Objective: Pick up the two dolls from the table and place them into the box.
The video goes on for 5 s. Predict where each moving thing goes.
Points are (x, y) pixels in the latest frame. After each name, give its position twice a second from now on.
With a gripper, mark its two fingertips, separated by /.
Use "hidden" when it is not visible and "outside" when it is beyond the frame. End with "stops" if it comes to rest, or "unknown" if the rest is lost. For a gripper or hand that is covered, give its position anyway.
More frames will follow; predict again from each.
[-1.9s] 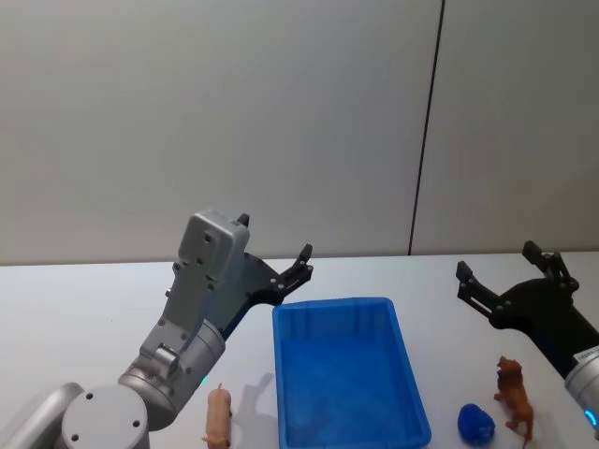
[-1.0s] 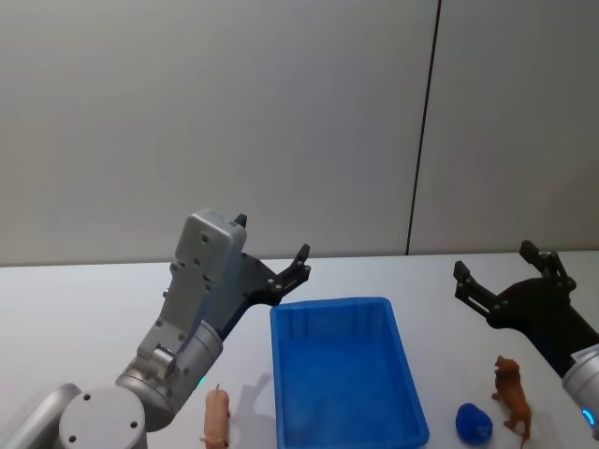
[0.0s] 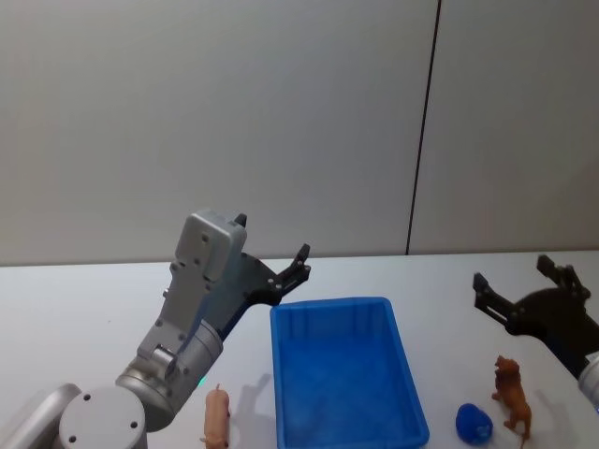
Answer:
brown toy lion: (513, 397) (513, 397) (513, 397) (513, 397) (513, 397) (513, 397) (519, 382) (516, 343) (480, 314) (419, 314) (365, 352)
robot's right gripper: (477, 283)/(536, 265) (501, 317)/(557, 302) (507, 351)/(561, 337) (493, 377)/(544, 362) (488, 399)/(537, 385) (496, 405)/(524, 398) (509, 394)/(526, 389) (509, 354)/(528, 349) (470, 324)/(488, 317) (402, 320)/(418, 309) (324, 338)/(349, 313)

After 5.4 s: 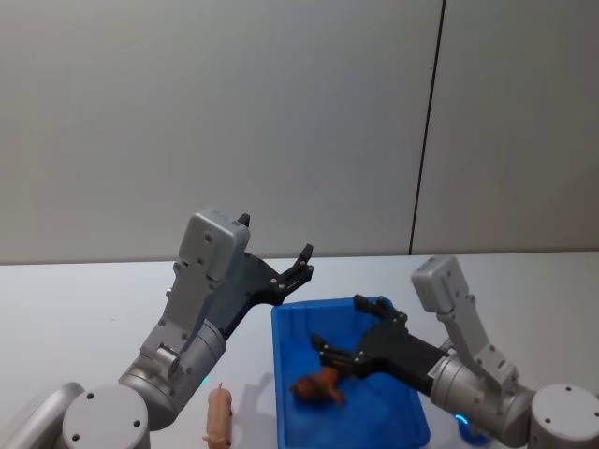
robot's left gripper: (242, 217)/(302, 246) (242, 217)/(302, 246) (242, 217)/(302, 246) (242, 217)/(302, 246) (233, 223)/(293, 250) (214, 250)/(275, 270) (205, 290)/(265, 304) (201, 327)/(258, 339) (199, 355)/(255, 365) (192, 379)/(247, 388) (190, 390)/(245, 399)
robot's right gripper: (312, 342)/(352, 305) (345, 321)/(391, 288) (389, 311)/(440, 283) (419, 310)/(473, 285) (428, 310)/(482, 287) stops

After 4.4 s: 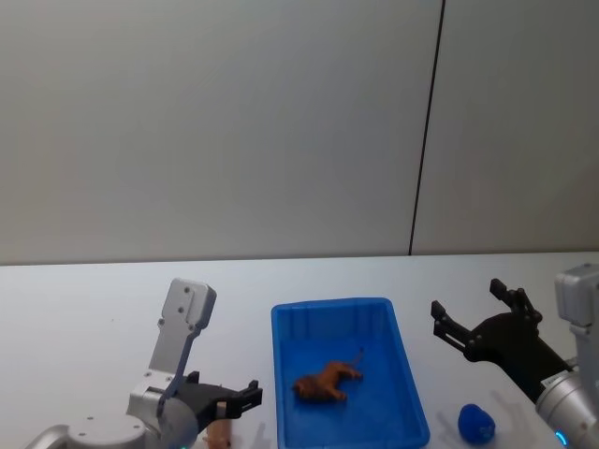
brown toy lion: (323, 383) (323, 383) (323, 383) (323, 383) (323, 383) (323, 383) (323, 383) (323, 383) (333, 393) (343, 404) (343, 404)
pink toy pig: (217, 420) (217, 420) (217, 420) (216, 420) (213, 409) (213, 372) (235, 323) (275, 282) (295, 325) (307, 376) (307, 376)
robot's left gripper: (193, 375)/(249, 384) (190, 388)/(245, 397) (192, 395)/(246, 404) (197, 403)/(237, 411) (203, 404)/(223, 409) (203, 363)/(223, 369) (225, 307)/(244, 316) (268, 264)/(286, 276) (304, 237)/(338, 265) (291, 223)/(336, 259) (255, 217)/(303, 252)

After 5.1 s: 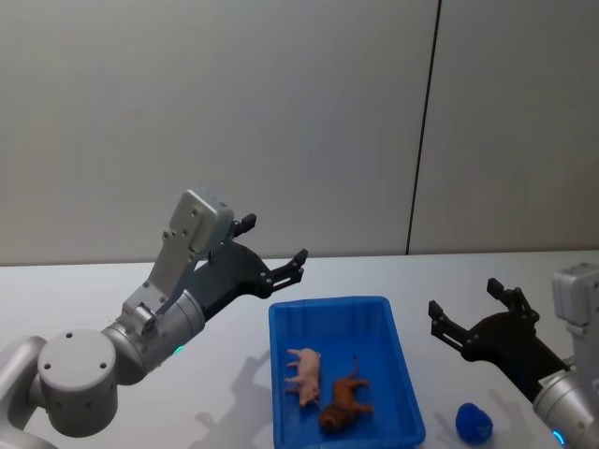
small blue toy: (475, 424) (475, 424) (475, 424) (475, 424) (475, 424) (475, 424) (473, 423) (474, 418) (465, 385) (424, 341) (374, 366)
robot's left gripper: (251, 217)/(300, 251) (241, 216)/(291, 250) stops
robot's right gripper: (431, 310)/(486, 287) (445, 317)/(501, 294) (461, 348)/(515, 328) (461, 393)/(513, 372) (453, 425)/(503, 403) (452, 437)/(501, 415) (462, 433)/(489, 421) (469, 426)/(487, 418) (464, 393)/(476, 387) (427, 345)/(435, 340) (369, 330)/(389, 313)

